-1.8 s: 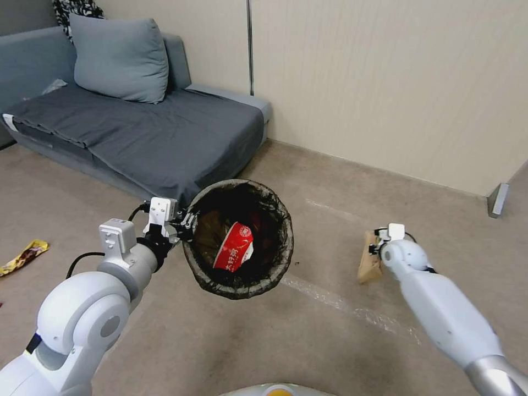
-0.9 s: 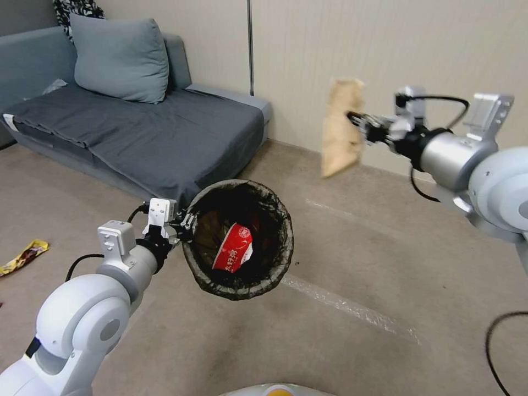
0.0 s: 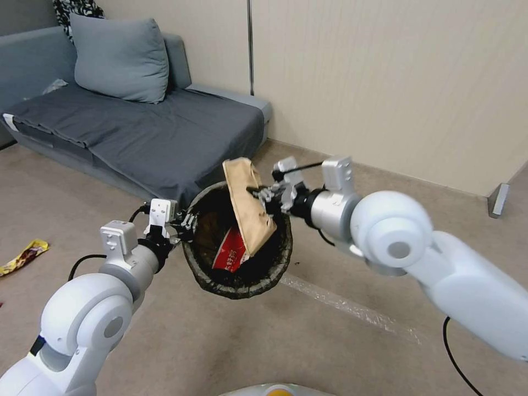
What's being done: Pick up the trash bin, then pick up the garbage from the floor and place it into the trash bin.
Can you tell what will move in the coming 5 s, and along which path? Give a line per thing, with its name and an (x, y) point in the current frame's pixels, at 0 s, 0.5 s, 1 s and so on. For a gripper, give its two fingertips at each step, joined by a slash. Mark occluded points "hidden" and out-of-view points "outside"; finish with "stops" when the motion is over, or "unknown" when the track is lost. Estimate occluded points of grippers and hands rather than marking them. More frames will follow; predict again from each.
trash bin with black liner: (238, 239) (237, 240) (236, 240) (235, 239) (233, 239) (233, 243) (232, 249) (231, 249) (231, 247) stops
brown paper bag: (249, 206) (245, 216) (236, 229) (228, 239) (226, 239) (225, 244) (223, 249) (222, 249) stops
crushed red paper cup: (233, 248) (232, 249) (232, 249) (230, 248) (228, 248) (226, 252) stops
yellow snack wrapper: (22, 258) (22, 258) (22, 258) (22, 258) (22, 258) (22, 258) (22, 258) (27, 255) (38, 248) (56, 239) (82, 224)
small red candy wrapper: (1, 304) (1, 304) (1, 304) (1, 304) (1, 304) (1, 304) (1, 304) (4, 301) (11, 291) (27, 278) (54, 260)
robot's left gripper: (196, 204)/(199, 204) (196, 205)/(198, 205) (195, 204)/(198, 204) (195, 203)/(197, 203) (192, 202)/(195, 202) (192, 204)/(194, 205) (192, 215)/(195, 215) (189, 211)/(191, 211) stops
robot's right gripper: (249, 191)/(249, 191) (247, 206)/(247, 206) (250, 205)/(237, 212) (263, 194)/(230, 209) (340, 103)/(298, 111) (472, 145)/(417, 145) (488, 183)/(432, 178) (472, 189)/(420, 184) (467, 189)/(416, 185) (467, 191)/(415, 187) (459, 193)/(409, 190)

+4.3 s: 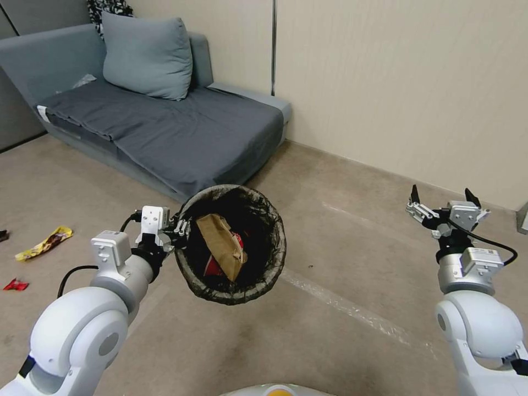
yellow snack wrapper: (45, 244) (72, 230) (98, 216) (130, 202) (160, 190) (192, 181) (222, 176) (251, 173) (281, 174) (311, 177) (330, 180)
small red candy wrapper: (16, 285) (43, 267) (70, 249) (104, 231) hidden (182, 198) hidden hidden hidden hidden (300, 190)
robot's right gripper: (468, 189)/(416, 186) (462, 193)/(412, 189) (457, 193)/(407, 190) (454, 196)/(405, 193) (451, 196)/(403, 193) (450, 196)/(402, 193) (449, 195)/(401, 192) (449, 195)/(401, 192) (445, 195)/(398, 193) stops

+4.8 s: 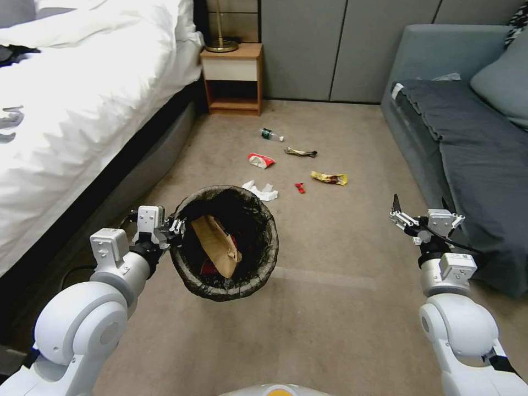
yellow snack wrapper: (329, 178) (331, 183) (334, 189) (336, 194) (344, 221) (352, 248) (359, 274) (362, 283) stops
small red candy wrapper: (299, 188) (301, 194) (302, 199) (304, 205) (308, 234) (313, 263) (318, 292) (319, 302) stops
robot's right gripper: (444, 198)/(397, 196) (445, 199)/(398, 197) (448, 197)/(401, 194) (447, 198)/(401, 195) (447, 199)/(401, 195) (447, 200)/(401, 197) (447, 201)/(401, 197) (432, 200)/(388, 197) (444, 207)/(398, 204) (418, 197)/(376, 201) (395, 198)/(364, 209)

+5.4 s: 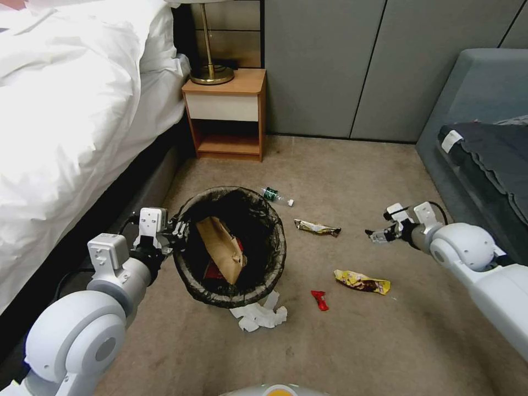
robot's right gripper: (393, 221)/(366, 234) (378, 248)/(354, 264) (381, 258)/(359, 275) (378, 259)/(357, 276) (373, 259)/(352, 276) (365, 263)/(346, 280) (362, 265)/(343, 283) (351, 270)/(334, 286) (349, 273)/(338, 283) (353, 280)/(352, 281) (355, 272)/(355, 272)

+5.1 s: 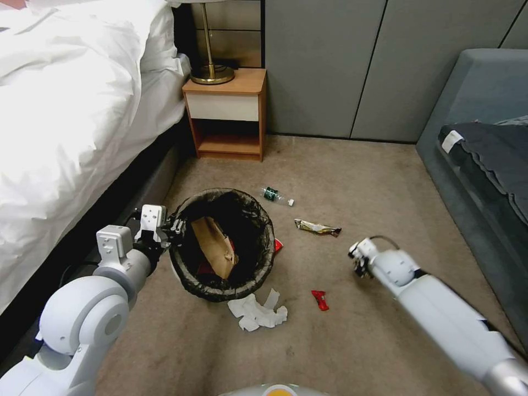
yellow snack wrapper: hidden (386, 186) (357, 118) (281, 162) (217, 203) (209, 219) (203, 236) (206, 252) (206, 255) (205, 257) (204, 259)
robot's right gripper: (357, 263)/(357, 264) (375, 176)/(375, 176) (334, 81)/(334, 81) (216, 126)/(216, 126) (188, 178)/(187, 178) (185, 196)/(185, 196) (208, 196)/(191, 198) (227, 189)/(194, 196) (335, 137)/(297, 148) (387, 206)/(349, 212) (344, 252)/(312, 256)

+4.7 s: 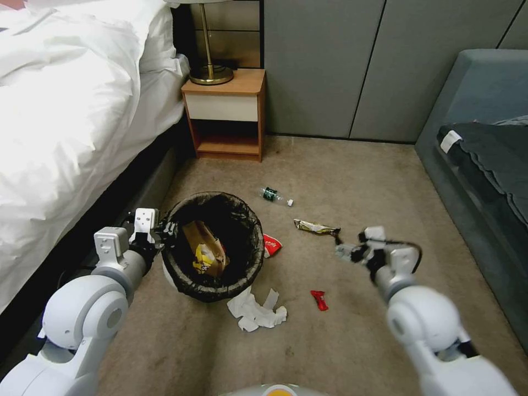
small red candy wrapper: (319, 300) (319, 300) (319, 300) (319, 300) (319, 300) (319, 299) (320, 299) (325, 278) (301, 237) (252, 213) (211, 204)
robot's right gripper: (372, 233)/(336, 236) (335, 252)/(305, 257) (326, 277)/(299, 281) (333, 292)/(305, 295) (333, 302)/(306, 304) (328, 300)/(312, 302) (321, 303)/(320, 303) (322, 289)/(321, 289) (335, 191)/(334, 191) (269, 136)/(268, 136) (205, 210)/(205, 210)

